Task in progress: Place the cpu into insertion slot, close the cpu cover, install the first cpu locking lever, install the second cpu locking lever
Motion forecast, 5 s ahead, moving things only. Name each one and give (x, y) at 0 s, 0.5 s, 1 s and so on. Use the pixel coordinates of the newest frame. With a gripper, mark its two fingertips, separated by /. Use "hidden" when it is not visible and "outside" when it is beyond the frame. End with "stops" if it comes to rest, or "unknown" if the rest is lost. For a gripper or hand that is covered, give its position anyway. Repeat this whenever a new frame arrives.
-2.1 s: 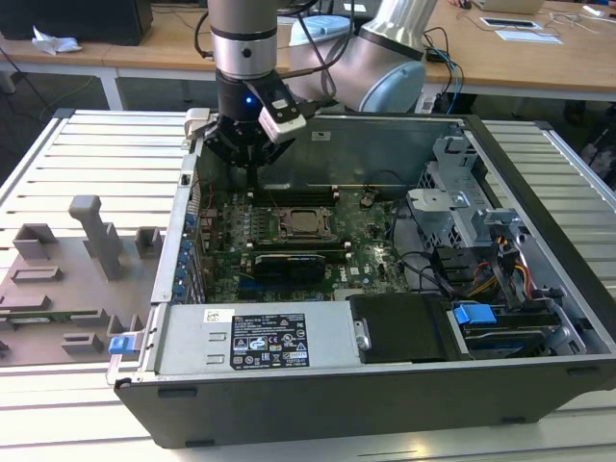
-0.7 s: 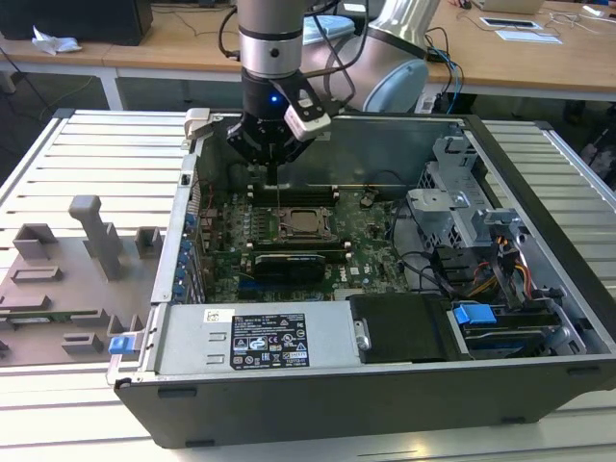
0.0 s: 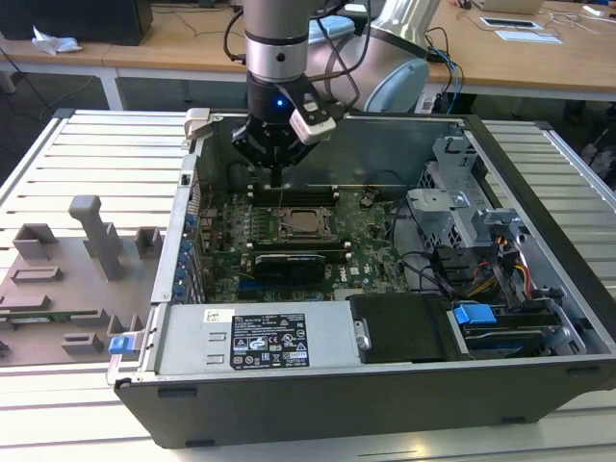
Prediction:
first metal CPU locking lever: (281, 196) (293, 199) (298, 200) (298, 200) (298, 200) (299, 201) (299, 201) (299, 203) stops
gripper: (277, 186)/(276, 186) (279, 190)/(279, 190) (280, 194)/(280, 194) (286, 199)/(285, 199) (290, 201)/(289, 201) (292, 201)/(292, 201) (294, 201)/(294, 201) (301, 202)/(301, 202) (307, 204)/(307, 204) (310, 206)/(309, 206) (311, 207)/(311, 207)

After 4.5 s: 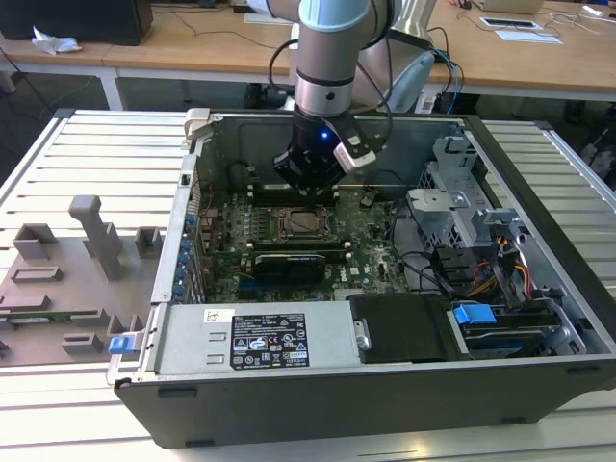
gripper: (310, 206)/(309, 206) (311, 207)/(311, 207) (312, 208)/(312, 208) (313, 208)/(312, 208) (313, 207)/(312, 207) (313, 205)/(313, 205) (314, 217)/(314, 217) (315, 223)/(315, 223) (316, 214)/(316, 214) (317, 205)/(317, 205) (318, 198)/(318, 198)

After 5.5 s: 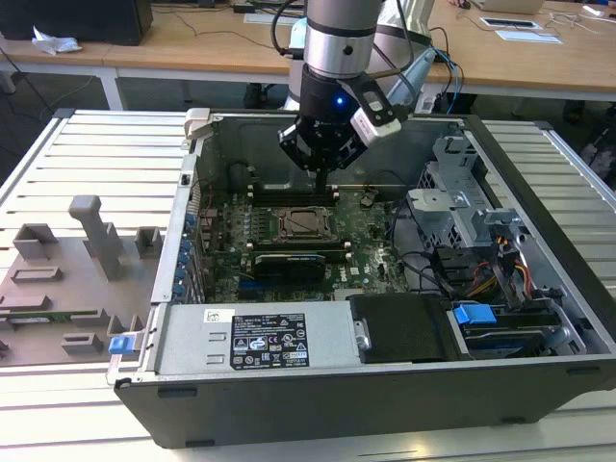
gripper: (319, 192)/(319, 192) (319, 191)/(319, 191) (319, 191)/(319, 191) (319, 191)/(319, 191) (320, 194)/(319, 194) (320, 208)/(320, 208) (319, 217)/(319, 217) (312, 216)/(312, 216) (307, 223)/(306, 223) (300, 224)/(300, 224) (294, 228)/(294, 228)

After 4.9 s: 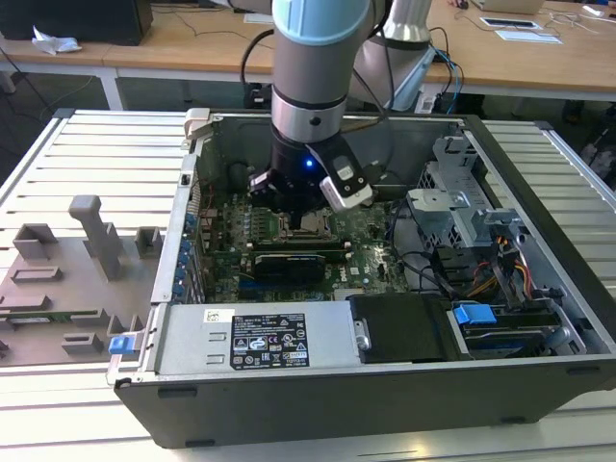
gripper: (295, 227)/(295, 227) (288, 234)/(288, 234) (285, 239)/(284, 239) (281, 243)/(281, 243) (278, 240)/(278, 240) (277, 239)/(277, 239) (278, 237)/(278, 237) (282, 233)/(281, 233) (293, 230)/(293, 230) (303, 226)/(303, 226) (306, 225)/(305, 225)

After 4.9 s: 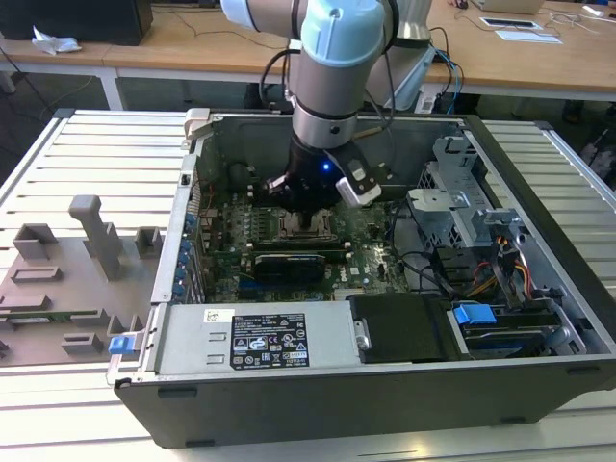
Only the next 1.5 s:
gripper: (305, 225)/(305, 225) (307, 226)/(306, 226) (308, 211)/(308, 211) (309, 204)/(308, 204)

